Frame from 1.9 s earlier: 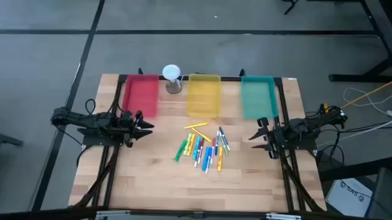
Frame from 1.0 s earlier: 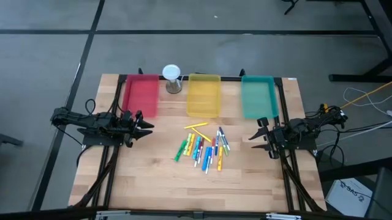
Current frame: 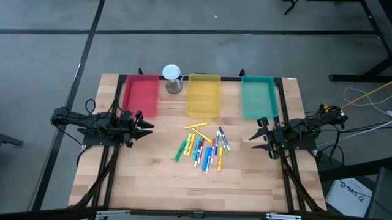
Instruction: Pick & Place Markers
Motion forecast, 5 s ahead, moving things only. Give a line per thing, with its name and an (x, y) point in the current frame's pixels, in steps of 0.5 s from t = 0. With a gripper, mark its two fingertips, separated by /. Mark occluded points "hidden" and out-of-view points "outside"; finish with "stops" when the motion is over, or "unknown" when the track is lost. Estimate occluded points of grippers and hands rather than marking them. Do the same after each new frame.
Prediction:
robot's right gripper: (250, 149)/(248, 142) (250, 149)/(248, 142) (251, 149)/(248, 142) (256, 145)/(253, 138) (270, 129)/(267, 121) (291, 113)/(287, 106) (305, 102)/(301, 93) (298, 94)/(295, 84) (275, 102)/(274, 91) (252, 112)/(251, 102) (233, 110)/(235, 100)

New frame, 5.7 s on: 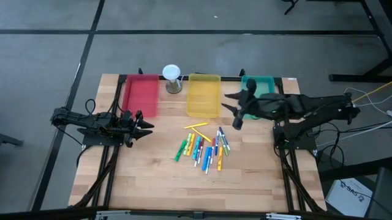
robot's right gripper: (221, 104)/(224, 97) (223, 120)/(226, 114) (223, 128)/(227, 123) (225, 133)/(229, 129) (224, 134)/(228, 130) (224, 134)/(229, 131) (222, 135)/(227, 132) (223, 136)/(227, 132) (223, 135)/(225, 134) stops

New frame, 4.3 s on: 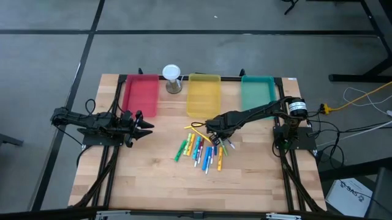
black and silver pen: (227, 138) (227, 138) (227, 138) (227, 138) (228, 139) (228, 137) (224, 129) (217, 112) (212, 95) (209, 91) (206, 94)
robot's right gripper: (223, 135)/(225, 134) (223, 135)/(225, 134) (223, 135)/(224, 134) (223, 135)/(224, 135) (224, 136)/(225, 135) (224, 134)/(225, 133) (221, 127)/(222, 126) (214, 107)/(215, 107) (209, 85)/(210, 85) (206, 82)/(207, 82) (205, 86)/(207, 83)

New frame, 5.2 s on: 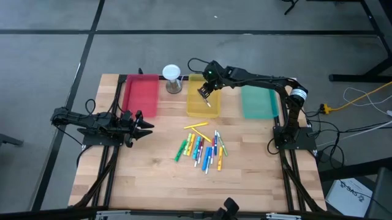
black and silver pen: (204, 98) (197, 102) stops
robot's right gripper: (205, 87)/(208, 83) (200, 99)/(203, 95) (210, 129)/(214, 125) (221, 140)/(226, 137) (221, 145)/(226, 141) (224, 144)/(229, 141) (219, 142)/(224, 139) (221, 142)/(226, 140) (222, 144)/(227, 141) (222, 144)/(228, 142) (225, 144)/(230, 141)

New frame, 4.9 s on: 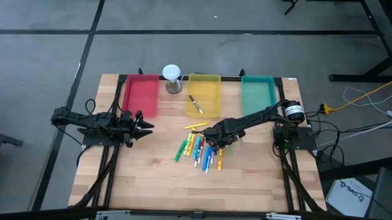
robot's right gripper: (225, 144)/(230, 141) (226, 144)/(231, 141) (225, 144)/(230, 141) (223, 142)/(226, 140) (221, 142)/(224, 140) (222, 143)/(225, 141) (222, 143)/(223, 143) (222, 144)/(223, 143) (221, 144)/(222, 143) (222, 142)/(223, 141) (220, 139)/(221, 138)

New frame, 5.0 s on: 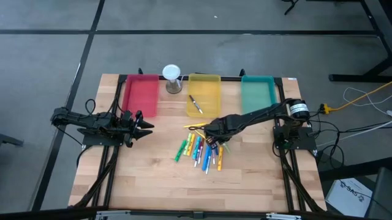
green and silver pen: (223, 141) (212, 121) (209, 93) (208, 92) (206, 101) stops
robot's right gripper: (220, 139)/(221, 138) (209, 118)/(210, 117) (206, 89)/(207, 89) (205, 87)/(209, 85) (201, 95)/(206, 91) (207, 125)/(208, 119) (214, 141)/(210, 136) stops

